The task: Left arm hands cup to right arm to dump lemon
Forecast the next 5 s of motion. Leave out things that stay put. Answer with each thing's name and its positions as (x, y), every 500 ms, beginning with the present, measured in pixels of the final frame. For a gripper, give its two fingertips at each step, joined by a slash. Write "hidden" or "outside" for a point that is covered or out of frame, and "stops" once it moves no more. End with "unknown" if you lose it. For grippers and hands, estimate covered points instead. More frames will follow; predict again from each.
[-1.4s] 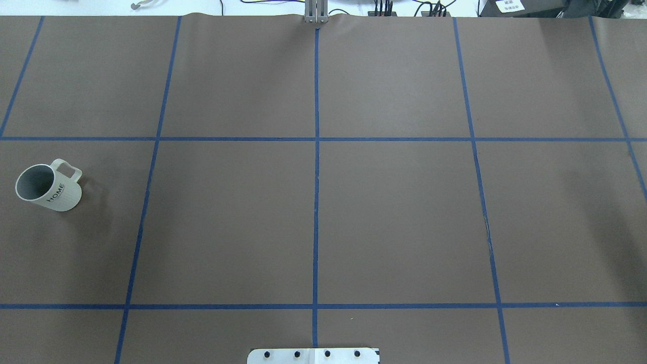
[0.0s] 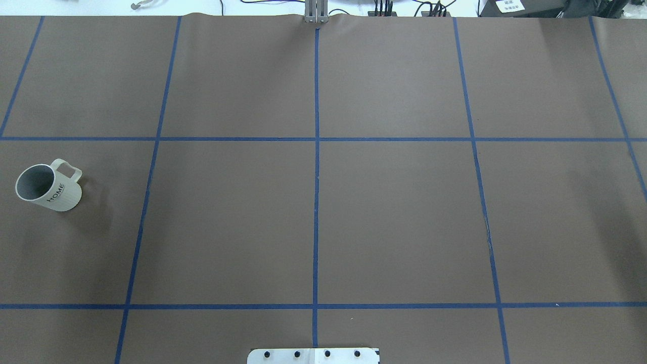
white mug: (50, 187) (50, 187) (50, 187) (50, 187) (50, 188) (50, 189) (61, 178) (101, 142) (171, 112) (245, 111) (280, 111)
lemon slice: hidden hidden hidden hidden hidden hidden hidden hidden hidden (244, 112) (281, 111)
robot's left gripper: outside outside outside/(7, 177) outside/(16, 175) outside/(30, 187) (9, 185)/(31, 189) (31, 179)/(33, 179) (71, 140)/(72, 140) (148, 116)/(150, 116) (226, 118)/(227, 117) (281, 119)/(283, 118)
robot's right gripper: outside outside outside outside outside outside outside outside (646, 145)/outside (591, 121)/(620, 109) (528, 108)/(560, 96)

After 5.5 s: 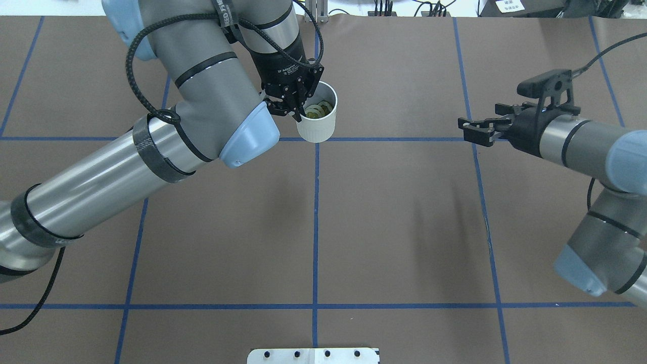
white mug: (316, 111) (321, 113) (329, 111) (339, 112) (346, 120) (349, 124) (353, 128) (356, 130) (358, 132) (359, 134) (367, 132)
lemon slice: (318, 109) (323, 111) (331, 108) (342, 109) (349, 117) (352, 121) (355, 125) (359, 127) (361, 130) (363, 133) (371, 131)
robot's left gripper: (299, 118)/(300, 117) (307, 121)/(309, 120) (314, 118)/(316, 117) (325, 117)/(326, 115) (333, 129)/(334, 128) (338, 134)/(339, 133) (339, 136)/(341, 135) (343, 138)/(344, 137) (344, 140)/(345, 139) (346, 144)/(347, 143) (347, 147)/(349, 145)
robot's right gripper: (460, 123)/(494, 109) (400, 147)/(437, 131) (355, 163)/(394, 147) (338, 168)/(378, 152) (331, 163)/(371, 148) (331, 160)/(372, 145) (333, 155)/(374, 141) (334, 153)/(375, 141) stops

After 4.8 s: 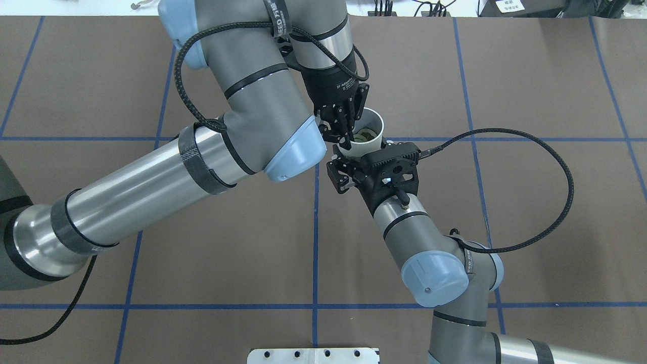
white mug: (360, 135) (379, 126) (397, 117) (428, 108) (521, 101) (623, 124) hidden hidden hidden hidden hidden
lemon slice: (364, 134) (382, 127) (400, 119) (416, 112) hidden hidden hidden hidden hidden hidden hidden
robot's left gripper: (347, 146)/(348, 145) (344, 149)/(351, 142) (317, 119)/(348, 85) (288, 94)/(322, 60) (274, 98)/(308, 66) (266, 99)/(300, 68) (266, 99)/(299, 68) (268, 98)/(302, 67) (275, 95)/(309, 63) (279, 95)/(313, 63) (287, 91)/(322, 58)
robot's right gripper: (336, 149)/(377, 138) (338, 148)/(375, 138) (349, 140)/(387, 130) (408, 121)/(445, 113) (509, 116)/(546, 109) (600, 137)/(637, 132) outside outside outside outside outside

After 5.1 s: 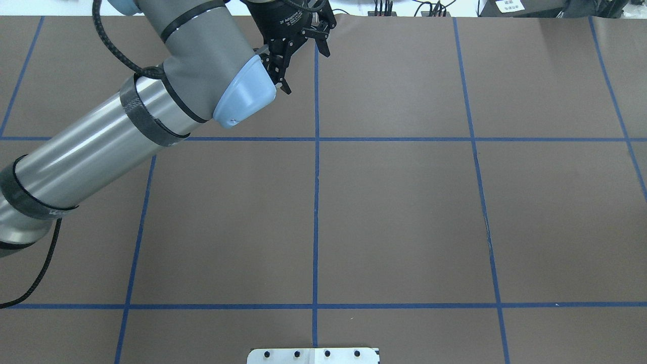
white mug: hidden hidden hidden hidden hidden hidden hidden (639, 68) (578, 74) (483, 81) (394, 88)
robot's left gripper: (288, 90)/(324, 56) (291, 84)/(328, 50) (292, 79)/(329, 44) (290, 77)/(327, 42) (289, 77)/(326, 42) (290, 78)/(327, 43) (294, 86)/(330, 52) (291, 86)/(327, 54) (290, 80)/(326, 48) (299, 82)/(336, 53) (305, 70)/(339, 44)
robot's right gripper: outside outside outside outside outside outside outside outside (568, 59)/(562, 89) (448, 79)/(469, 93) (365, 96)/(396, 105)

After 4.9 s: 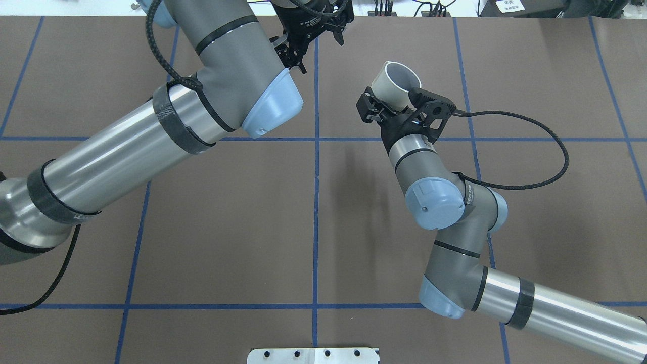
white mug: (395, 87) (383, 98) (370, 108) (357, 119) stops
robot's left gripper: (303, 70)/(338, 44) (304, 80)/(343, 64) (305, 103)/(344, 94) (310, 118)/(357, 106) (317, 115)/(360, 99) (321, 117)/(361, 100) (320, 120)/(354, 106) (323, 122)/(353, 109) (326, 127)/(356, 115) (331, 128)/(352, 119) (336, 127)/(347, 123)
robot's right gripper: (369, 93)/(400, 103) (341, 119)/(376, 120) (334, 127)/(371, 124) stops

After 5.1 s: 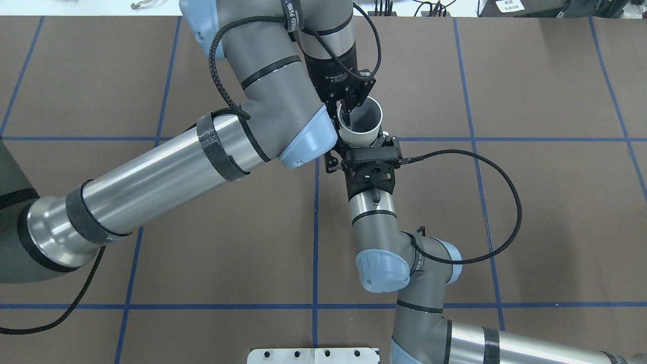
white mug: (360, 121) (361, 120) (363, 120) (313, 122) (245, 126) (158, 152) (91, 174) (63, 176) (59, 179) stops
robot's left gripper: (337, 127)/(346, 123) (340, 126)/(342, 125) (343, 121)/(344, 120) (323, 97)/(325, 96) (217, 129)/(219, 128) (116, 157)/(117, 157) (64, 171)/(66, 172) (37, 172)/(39, 172) (19, 173)/(35, 175) outside/(3, 146) outside
robot's right gripper: (338, 128)/(376, 125) (338, 127)/(377, 125) (339, 135)/(379, 131) (344, 137)/(383, 133) (369, 112)/(405, 108) (419, 90)/(453, 86) (478, 73)/(510, 68) (507, 69)/(538, 62) (512, 71)/(543, 64) (543, 72)/(574, 65) (617, 82)/outside

